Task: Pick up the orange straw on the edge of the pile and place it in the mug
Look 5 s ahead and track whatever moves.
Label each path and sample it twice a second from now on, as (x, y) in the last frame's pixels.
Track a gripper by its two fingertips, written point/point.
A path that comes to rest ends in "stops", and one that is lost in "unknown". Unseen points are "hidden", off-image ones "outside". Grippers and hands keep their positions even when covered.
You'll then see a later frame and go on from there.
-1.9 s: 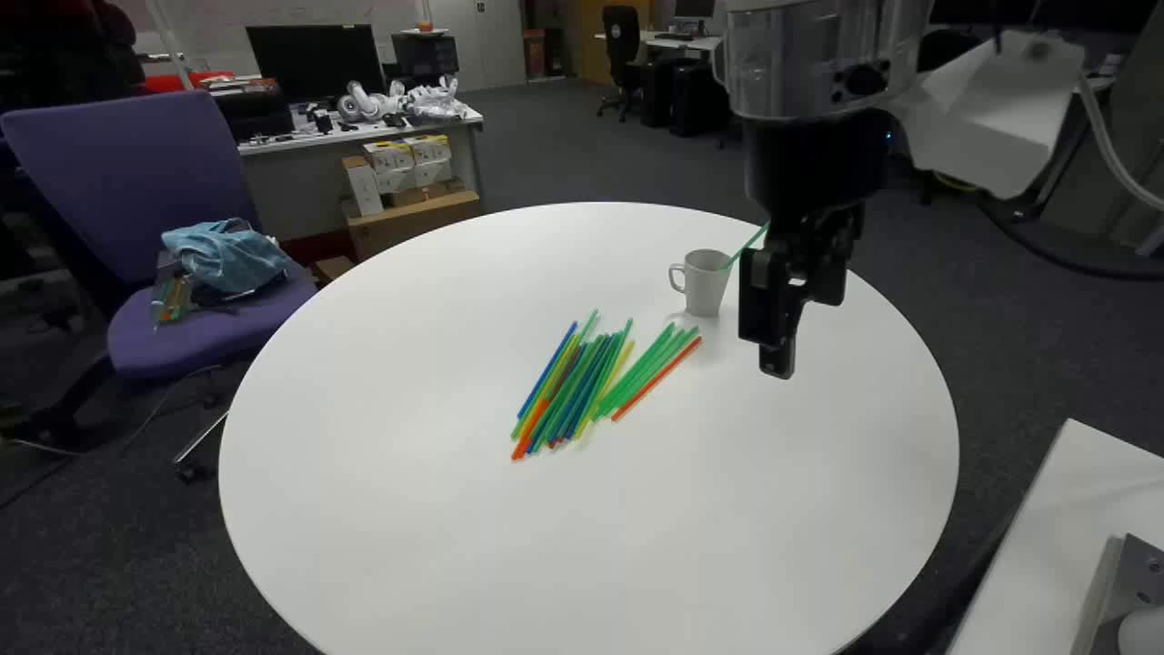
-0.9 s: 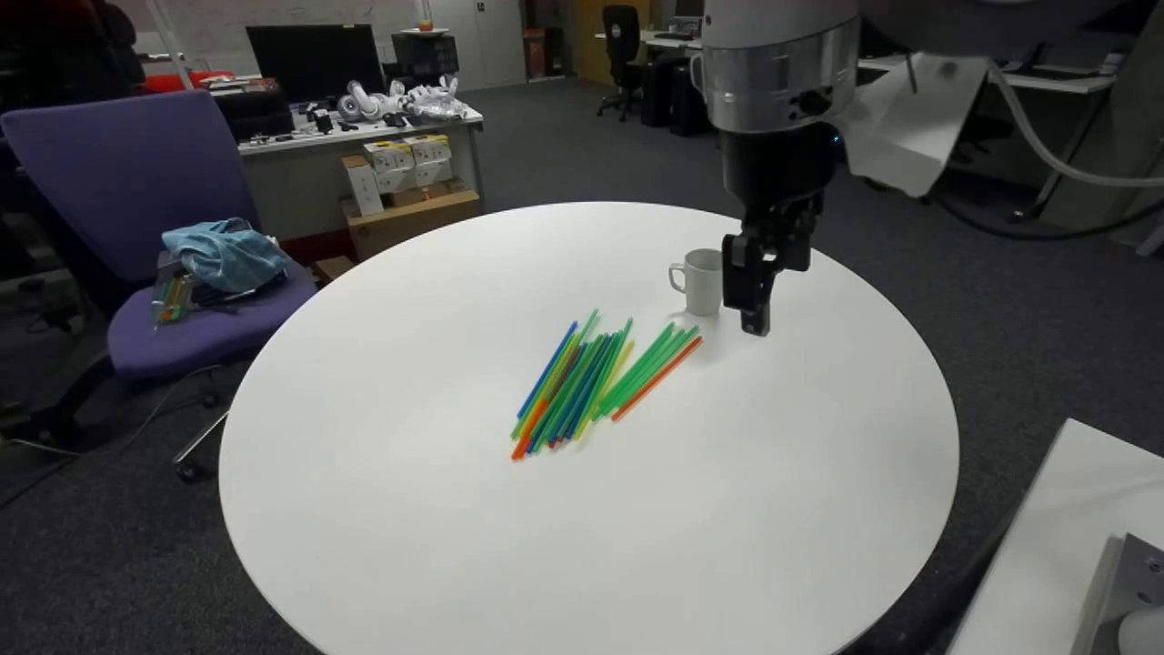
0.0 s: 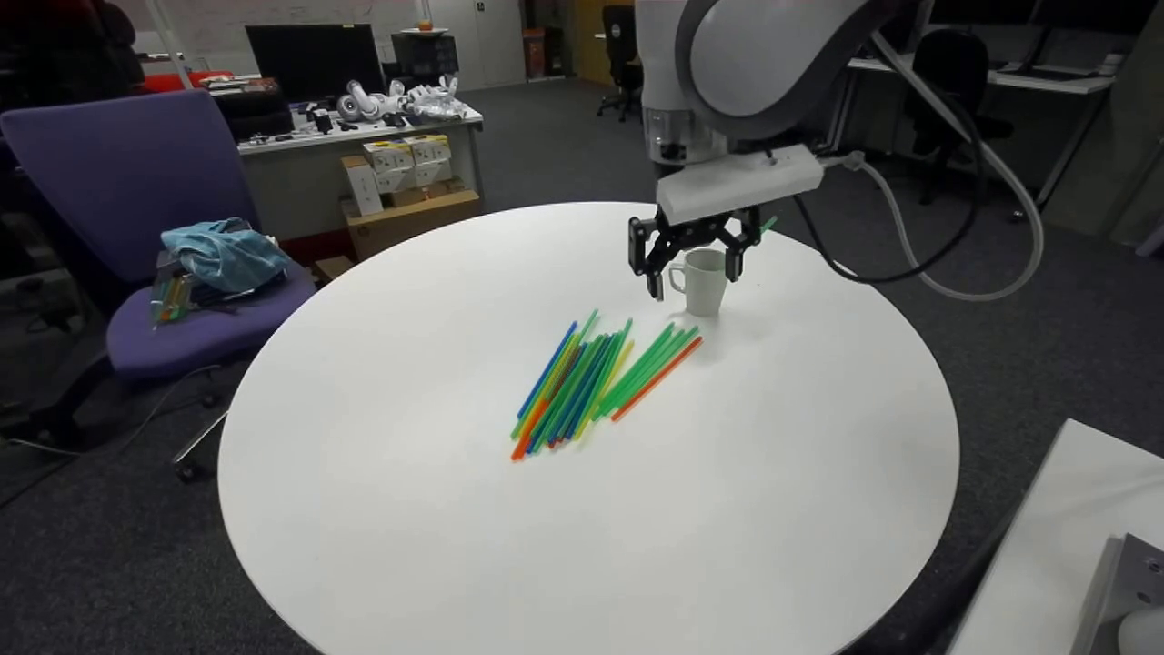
gripper: (727, 278)/(660, 296) (724, 286)/(655, 300) (720, 282)/(652, 289) (729, 303)/(668, 292) (742, 320)/(688, 301) (754, 353)/(702, 334) (749, 372)/(696, 353) (751, 382)/(700, 363) (744, 380)/(698, 360) (735, 372)/(691, 351) (730, 367)/(687, 346)

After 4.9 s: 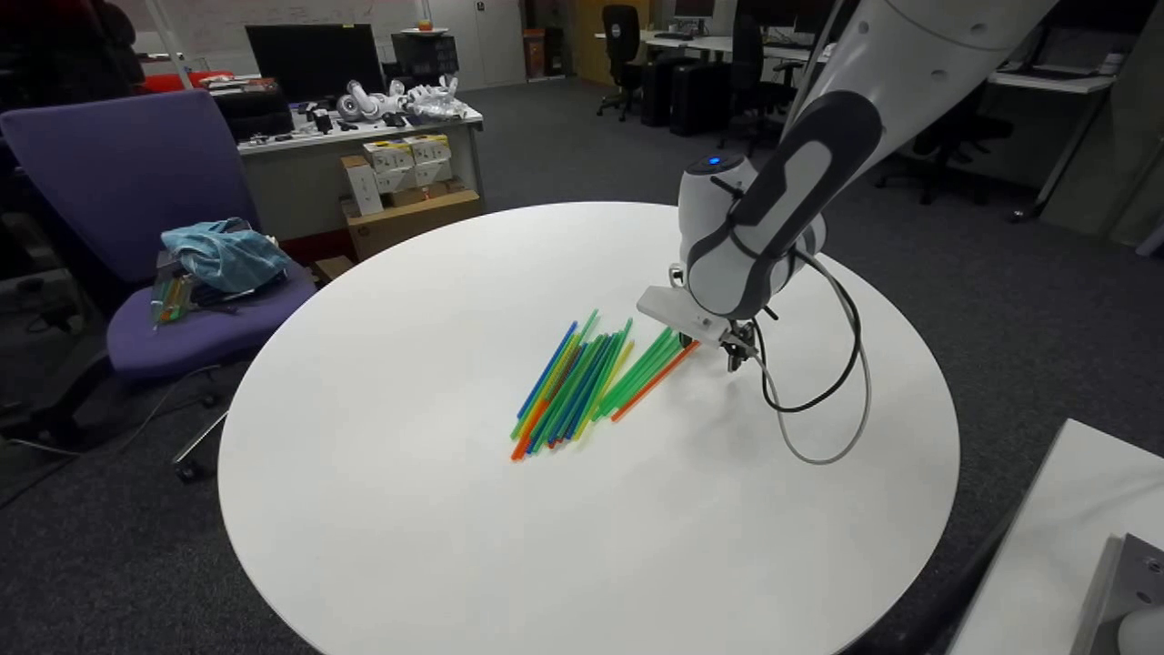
orange straw: (657, 378) (657, 379) (658, 381) (659, 382) (659, 372) (658, 299) (678, 229) (715, 197) (743, 187) (727, 197) (714, 198)
gripper: (730, 368)/(687, 346) (728, 371)/(686, 349) (724, 371)/(686, 349) (705, 359)/(690, 350) (698, 348)/(697, 347) (691, 262)/(690, 262) (713, 161)/(712, 161) (751, 111)/(750, 111) (774, 129)/(774, 129) (754, 137)/(753, 137) (743, 132)/(743, 132)

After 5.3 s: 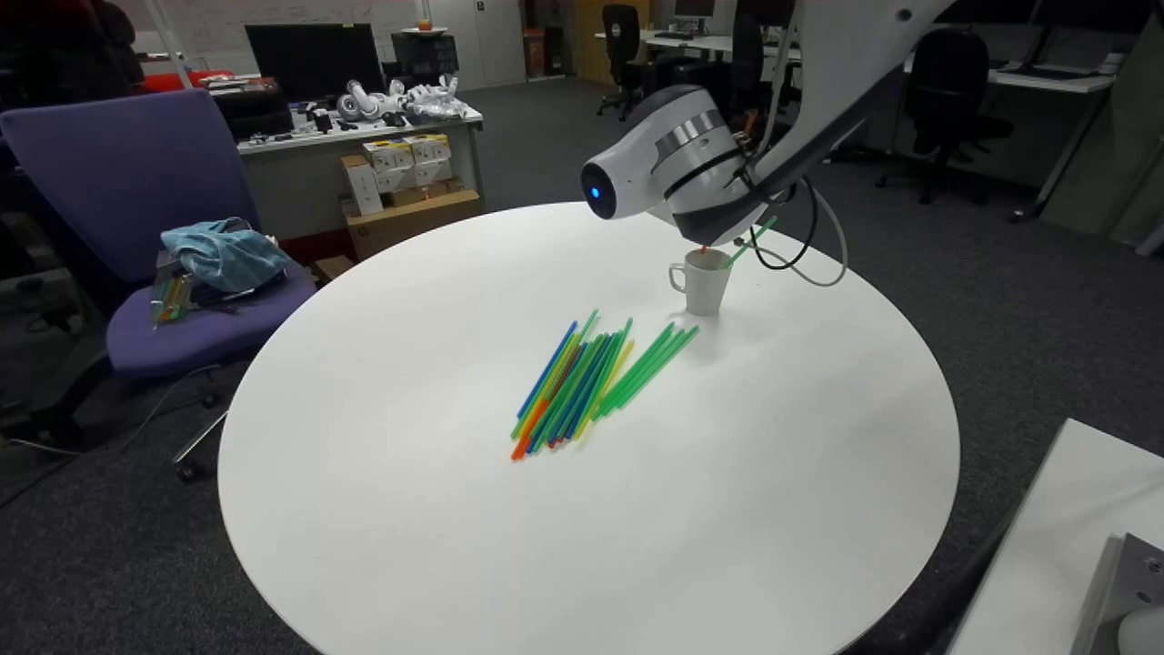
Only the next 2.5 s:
orange straw: (706, 198) hidden hidden (729, 246) stops
gripper: (742, 139)/(741, 138) (743, 161)/(743, 160) (748, 206)/(737, 203) (731, 191)/(696, 180) (727, 193)/(681, 178) (713, 263)/(667, 246)

